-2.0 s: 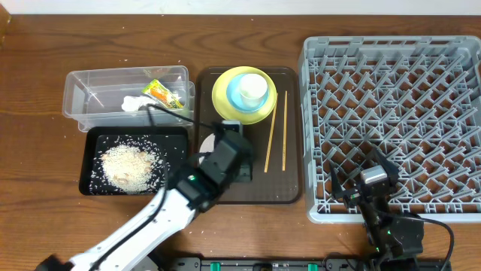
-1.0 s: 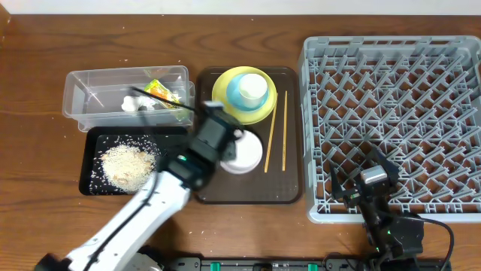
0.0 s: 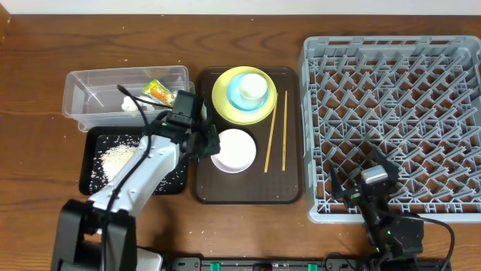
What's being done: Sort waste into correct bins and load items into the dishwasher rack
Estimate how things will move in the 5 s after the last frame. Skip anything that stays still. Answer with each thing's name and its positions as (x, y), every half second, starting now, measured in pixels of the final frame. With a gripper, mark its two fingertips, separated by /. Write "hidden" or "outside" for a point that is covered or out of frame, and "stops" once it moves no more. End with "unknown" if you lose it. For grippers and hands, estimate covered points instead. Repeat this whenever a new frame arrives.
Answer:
robot's left gripper: (207, 146)/(218, 144) (210, 149)/(220, 147) (204, 151)/(211, 150) (198, 150)/(204, 149) (178, 140)/(179, 140) (125, 168)/(126, 168) (104, 208)/(104, 207) (118, 213)/(118, 213) (123, 200)/(123, 199) (125, 194)/(125, 193) (127, 198)/(127, 198)

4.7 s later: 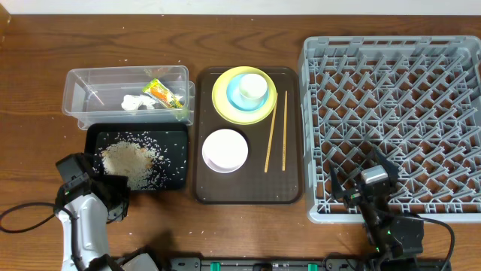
robot's left gripper: (125, 194)/(125, 193) (124, 196)/(124, 195) (145, 168)/(147, 165) (183, 147)/(186, 145) (169, 138)/(185, 132) (158, 135)/(186, 124) stops
robot's right gripper: (330, 163)/(370, 149) (330, 163)/(370, 149) (330, 163)/(370, 149) (329, 161)/(370, 147) (334, 162)/(373, 151) (339, 120)/(381, 116) (264, 117)/(296, 108) (245, 115)/(277, 104) (252, 68)/(288, 60) (234, 88)/(257, 76) (237, 93)/(249, 85)

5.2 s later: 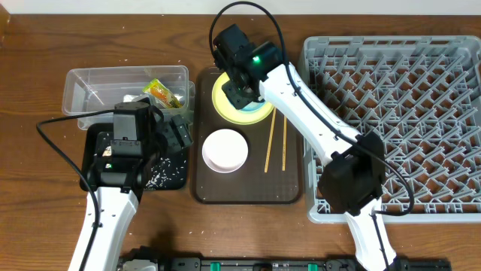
robot's right gripper: (239, 97)/(249, 90) (237, 100)/(246, 93) (239, 98)/(245, 93) (243, 99)/(246, 97) (246, 99)/(246, 99) (245, 95)/(245, 95) (274, 54)/(274, 54) (314, 51)/(314, 51) (316, 66)/(316, 66) (313, 71)/(313, 71) (321, 79)/(321, 79)

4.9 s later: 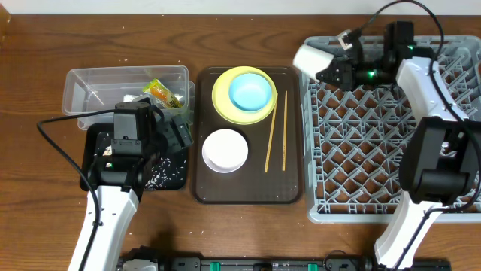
white cup: (313, 62) (322, 75) (324, 78) (324, 78) (324, 78) hidden (324, 78) stops
robot's right gripper: (318, 77)/(318, 77) (330, 90)/(330, 90) (337, 100)/(337, 100) (344, 83)/(347, 83) (272, 100)/(301, 95) (253, 119)/(267, 115) (266, 117)/(275, 118) (270, 130)/(275, 130) (270, 132)/(275, 132) (272, 135)/(278, 136) (274, 135)/(279, 136)

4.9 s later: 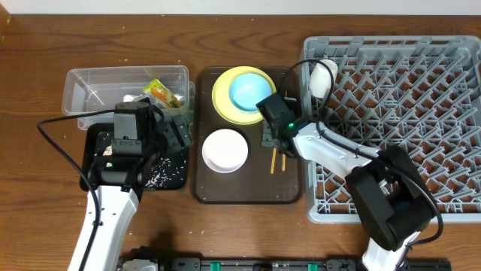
wooden chopstick: (277, 134) (274, 133) (273, 133) (279, 126) (310, 124) (335, 126) (327, 126) hidden hidden hidden hidden
robot's right gripper: (274, 135)/(280, 135) (270, 137)/(275, 137) (273, 137)/(273, 137) (275, 132)/(275, 132) (319, 125)/(319, 125) (336, 130)/(336, 130) (326, 130)/(326, 130) (325, 129)/(327, 129) (324, 129)/(327, 129) (303, 122)/(308, 122) (285, 124)/(290, 124)

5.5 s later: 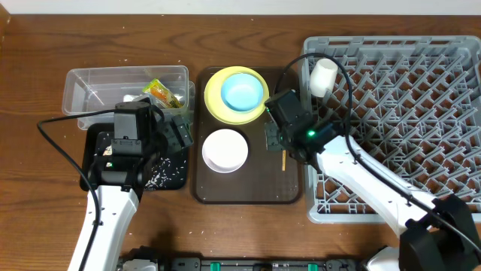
wooden chopstick: (285, 131) (285, 131) (285, 131) (285, 131) (282, 131) (281, 131) (281, 131) (282, 130) (287, 120) (301, 115) (320, 120)
robot's right gripper: (276, 130)/(282, 130) (280, 134)/(291, 134) (280, 138)/(289, 138) (279, 139)/(287, 140) (277, 141)/(283, 141) (277, 140)/(282, 140) (278, 134)/(283, 134) (280, 134)/(281, 134) (281, 124)/(281, 124) (307, 120)/(307, 120) (324, 123)/(324, 123)

